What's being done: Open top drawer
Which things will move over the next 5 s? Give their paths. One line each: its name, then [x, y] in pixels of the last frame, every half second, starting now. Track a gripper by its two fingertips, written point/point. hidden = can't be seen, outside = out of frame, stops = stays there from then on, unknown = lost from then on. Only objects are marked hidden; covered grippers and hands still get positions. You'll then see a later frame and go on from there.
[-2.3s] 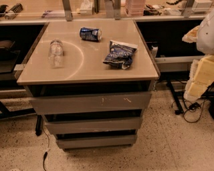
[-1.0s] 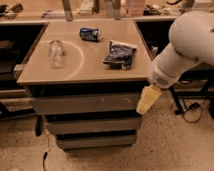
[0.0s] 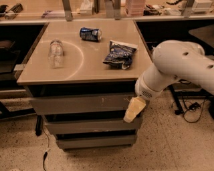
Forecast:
gray top drawer: [91, 94] [91, 94] [91, 94] [91, 94] [91, 94] [91, 94] [91, 95] [91, 96] [91, 97] [91, 98] [90, 102]
robot gripper with yellow fingers: [137, 85]/[127, 121] [131, 93]/[119, 124] [127, 97]/[115, 124] [127, 97]/[116, 124] [126, 97]/[116, 124] [126, 97]/[117, 124] [127, 97]/[118, 125] [127, 98]/[118, 126] [127, 98]/[119, 127] [128, 99]/[120, 128] [129, 102]/[122, 131]

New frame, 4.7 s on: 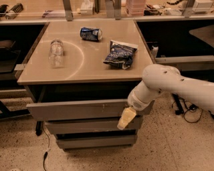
gray top drawer: [91, 99] [90, 103] [90, 106] [90, 110] [90, 113] [90, 115] [90, 117] [89, 119] [89, 121] [88, 122] [89, 124]
robot gripper with yellow fingers: [128, 100]/[120, 129] [130, 102]/[123, 133] [132, 106]/[129, 140] [135, 113]/[136, 149] [137, 117]/[141, 154] [140, 120]/[145, 158] [142, 123]/[149, 161] [143, 125]/[150, 165] [144, 128]/[151, 169] [145, 131]/[152, 170] [145, 133]/[152, 170]

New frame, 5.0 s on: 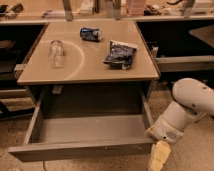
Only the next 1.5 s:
robot gripper with yellow fingers: [145, 133]/[152, 170] [146, 134]/[152, 170] [146, 135]/[153, 170] [148, 137]/[158, 170]

